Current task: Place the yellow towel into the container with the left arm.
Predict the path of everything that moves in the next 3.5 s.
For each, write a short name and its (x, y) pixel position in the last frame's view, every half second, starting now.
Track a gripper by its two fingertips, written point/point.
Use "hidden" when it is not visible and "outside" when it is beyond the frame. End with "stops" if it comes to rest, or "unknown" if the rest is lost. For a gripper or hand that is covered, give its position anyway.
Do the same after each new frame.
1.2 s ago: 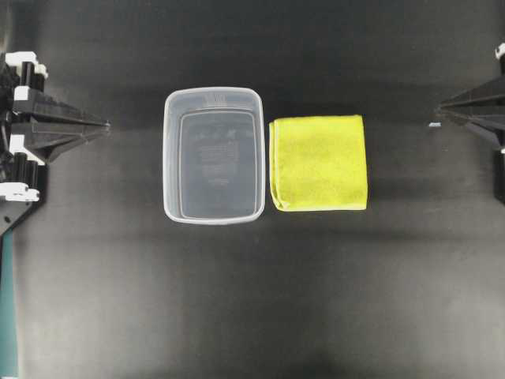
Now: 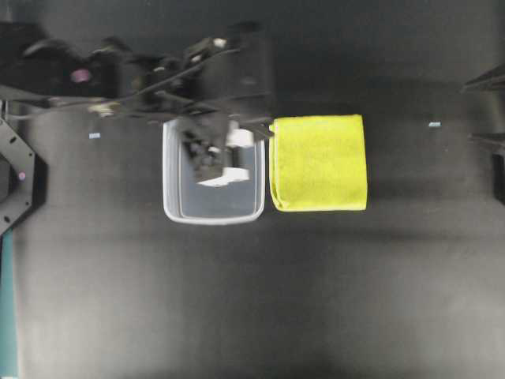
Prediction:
yellow towel: (319, 163) (319, 163) (319, 163) (311, 161) (289, 155) (266, 153) (240, 154) (215, 155)
left gripper: (236, 168)/(239, 118) (285, 174)/(287, 123) (312, 178)/(315, 130) (301, 173)/(303, 137) (279, 159)/(280, 142) (253, 153)/(254, 143) (223, 153)/(225, 141) (194, 153)/(196, 139)

